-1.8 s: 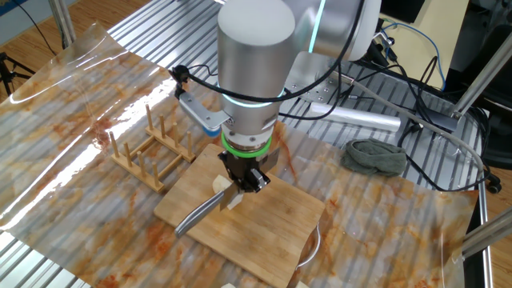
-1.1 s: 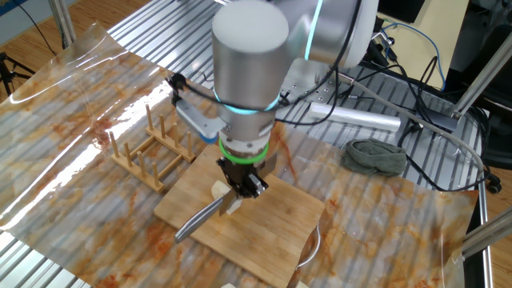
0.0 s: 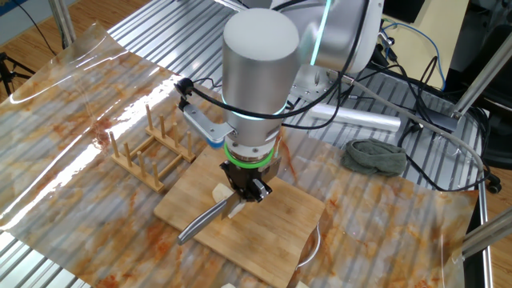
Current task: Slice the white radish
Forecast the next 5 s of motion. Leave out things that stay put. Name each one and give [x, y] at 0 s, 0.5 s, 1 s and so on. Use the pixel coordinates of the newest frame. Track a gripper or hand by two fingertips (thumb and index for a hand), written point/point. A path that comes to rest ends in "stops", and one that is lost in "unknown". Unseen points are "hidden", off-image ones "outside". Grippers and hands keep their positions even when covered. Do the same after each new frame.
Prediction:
white radish chunk: [228, 200] [227, 199] [227, 198] [226, 198] [225, 200] [223, 204] stops
human hand: outside outside outside outside outside outside [224, 225]/[243, 212] [226, 223]/[242, 210] [229, 224]/[240, 210] [225, 228]/[238, 216] [216, 235]/[234, 225]

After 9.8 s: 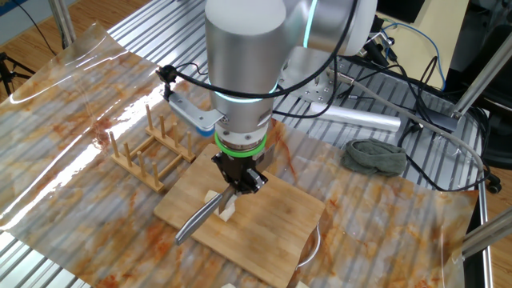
white radish slice: [228, 212] [228, 212] [228, 212] [228, 212] [228, 212] [229, 212] [229, 211] [215, 233] [202, 254] [193, 270] [192, 272]
gripper: [238, 193]/[238, 193] [236, 194]/[235, 194] [237, 193]/[237, 193] [238, 192]/[238, 192] [236, 198]/[236, 197] [236, 202]/[236, 202] [236, 201]/[236, 200] [236, 199]/[236, 198] [237, 205]/[237, 205] [237, 206]/[237, 206] [238, 199]/[237, 199]

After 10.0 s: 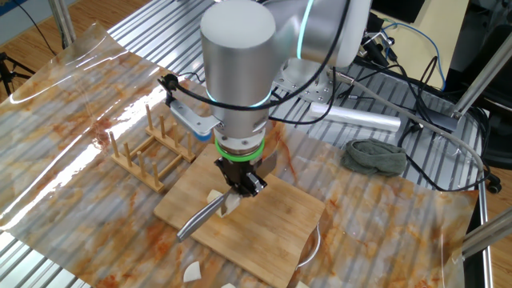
steel cleaver: [230, 193] [229, 182] [227, 182] [227, 182] [228, 186] [229, 190] [229, 190] [230, 192] [231, 196] [231, 190] [231, 183]
white radish slice: [232, 203] [232, 193] [230, 193] [230, 193] [230, 196] [231, 215] [231, 223] stops
gripper: [240, 197]/[240, 196] [240, 186]/[240, 186] [237, 187]/[237, 186] [237, 186]/[237, 186] [238, 191]/[238, 191] [239, 195]/[239, 195] [239, 191]/[239, 191] [239, 200]/[239, 199] [239, 200]/[239, 200] [242, 192]/[241, 192] [241, 187]/[241, 187]

